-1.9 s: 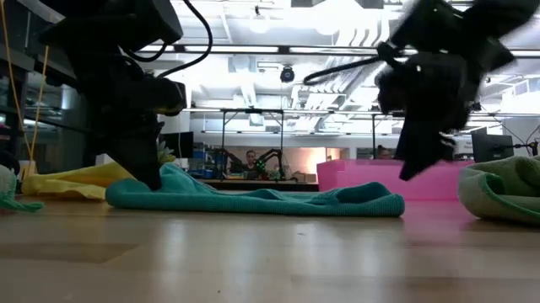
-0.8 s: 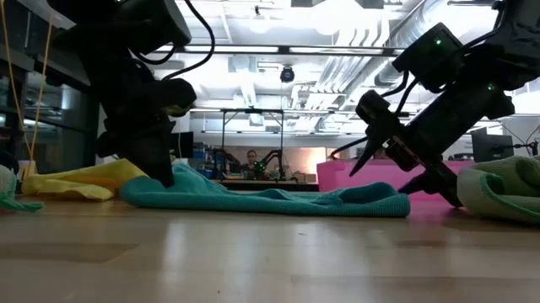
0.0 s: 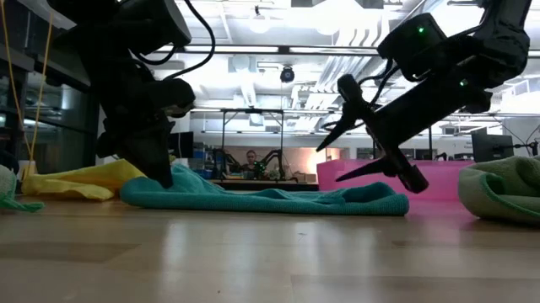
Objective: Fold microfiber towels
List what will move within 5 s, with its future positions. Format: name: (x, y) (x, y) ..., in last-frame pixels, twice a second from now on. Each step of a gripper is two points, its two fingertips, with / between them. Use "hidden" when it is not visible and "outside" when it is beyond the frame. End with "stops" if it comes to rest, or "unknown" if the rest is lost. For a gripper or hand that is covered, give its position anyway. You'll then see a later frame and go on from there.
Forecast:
robot's right gripper: (317, 153)/(334, 180) (357, 170)/(383, 193) (341, 177)/(368, 203) (336, 180)/(351, 197) (350, 191)/(351, 192) (345, 155)/(346, 155) (393, 188)/(395, 190) (411, 176)/(416, 180) (375, 156)/(400, 184) (374, 163)/(402, 190) (354, 174)/(381, 201)

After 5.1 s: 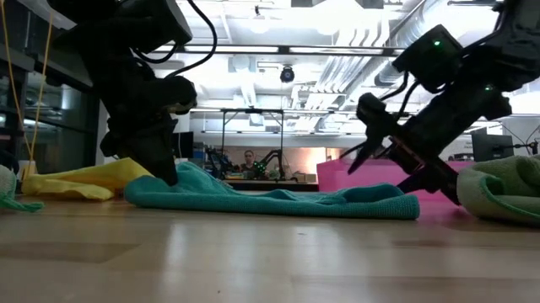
teal microfiber towel: (271, 200) (271, 200) (271, 200) (271, 200) (270, 200) (270, 200) (270, 199) (270, 199) (273, 198) (280, 198) (283, 199)
robot's left gripper: (173, 185)/(173, 185) (173, 185)/(173, 185) (172, 185)/(172, 185) (169, 187)/(169, 186) (167, 187)/(167, 187) (168, 187)/(168, 187) (168, 187)/(168, 187) (168, 187)/(168, 187) (169, 187)/(169, 187) (187, 177)/(187, 177) (183, 179)/(184, 179)
robot's right gripper: (348, 175)/(374, 202) (341, 175)/(363, 200) (360, 137)/(380, 162) (366, 104)/(359, 119) (371, 179)/(336, 171) (355, 198)/(332, 185) (338, 191)/(322, 178) (341, 182)/(340, 181) (370, 173)/(370, 173) (376, 176)/(376, 176) (377, 177)/(377, 177)

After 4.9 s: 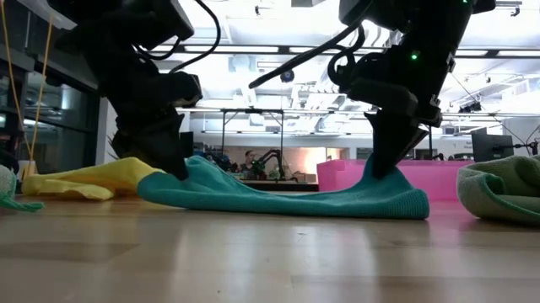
robot's left gripper: (183, 179)/(184, 179) (181, 181)/(184, 179) (167, 178)/(172, 175) (204, 165)/(212, 156) (211, 186)/(220, 181) (203, 185)/(210, 182) (202, 185)/(208, 180) (209, 155)/(210, 147) (204, 134)/(195, 131) (217, 162)/(214, 158) (202, 197)/(197, 199)
robot's right gripper: (376, 176)/(376, 176) (380, 180)/(388, 177) (390, 153)/(399, 151) (387, 119)/(401, 142) (387, 119)/(400, 142) (386, 119)/(400, 142) (386, 119)/(400, 142) (382, 107)/(394, 132) (375, 89)/(379, 110) (372, 108)/(377, 126) (369, 109)/(375, 125)

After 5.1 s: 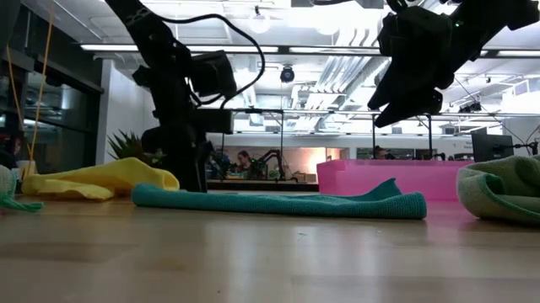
teal microfiber towel: (278, 204) (276, 203) (283, 203) (291, 203) (294, 202) (290, 187) (288, 177) (290, 177) (289, 176) (289, 171) (292, 171)
robot's left gripper: (200, 199)/(195, 201) (197, 200)/(197, 201) (194, 202)/(194, 202) (188, 205)/(188, 205) (188, 205)/(188, 205) (192, 170)/(192, 170) (197, 158)/(197, 158) (194, 153)/(194, 153) (202, 152)/(202, 152) (211, 146)/(211, 146) (203, 151)/(203, 151)
robot's right gripper: (369, 109)/(376, 125) (382, 153)/(392, 164) (381, 187)/(381, 188) (384, 198)/(382, 197) (382, 206)/(382, 205) (378, 166)/(378, 167) (380, 154)/(380, 154) (391, 153)/(391, 153) (378, 159)/(378, 159) (365, 142)/(365, 142) (380, 143)/(380, 143)

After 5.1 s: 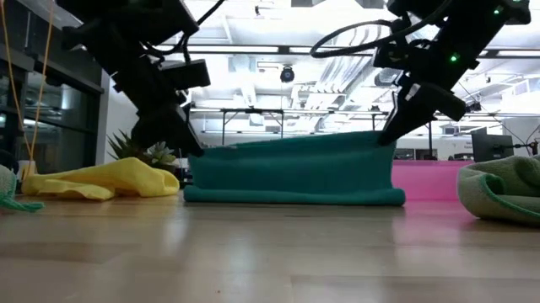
teal microfiber towel: (294, 172) (294, 178) (294, 187) (293, 187) (289, 193) stops
robot's left gripper: (200, 155)/(200, 155) (201, 160)/(201, 160) (193, 182)/(193, 182) (192, 185)/(191, 186) (180, 183)/(172, 191) (200, 135)/(195, 135) (232, 163)/(232, 163) (226, 192)/(226, 192) (224, 200)/(224, 200) (230, 173)/(230, 173) (242, 127)/(242, 127)
robot's right gripper: (382, 143)/(382, 143) (389, 172)/(389, 172) (392, 178)/(392, 178) (391, 179)/(390, 178) (404, 178)/(396, 170) (422, 153)/(418, 153) (376, 166)/(376, 166) (389, 189)/(389, 189) (399, 189)/(399, 189) (424, 155)/(424, 155) (435, 151)/(435, 151)

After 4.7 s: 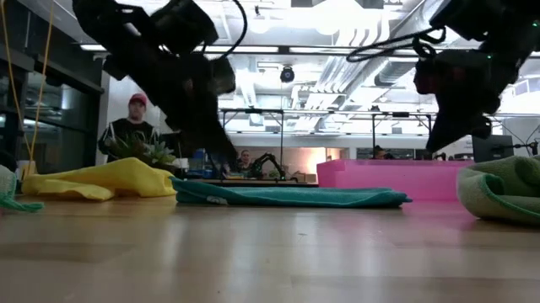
teal microfiber towel: (290, 197) (290, 197) (290, 197) (290, 197) (290, 197) (301, 197) (311, 197) (321, 197) (349, 193) (384, 190) (386, 195)
robot's left gripper: (235, 158)/(235, 158) (236, 117)/(236, 117) (219, 147)/(219, 147) (204, 174)/(204, 174) (191, 190)/(191, 190) (191, 202)/(191, 202) (209, 205)/(209, 205) (232, 197)/(232, 197) (267, 160)/(267, 160) (261, 158)/(261, 158) (260, 162)/(260, 162)
robot's right gripper: (429, 150)/(429, 150) (431, 146)/(432, 147) (394, 163)/(418, 183) (392, 185)/(420, 206) (386, 183)/(415, 204) (378, 179)/(407, 201) (377, 184)/(405, 206) (410, 187)/(412, 188) (442, 172)/(442, 172) (445, 147)/(445, 147) (461, 181)/(461, 181)

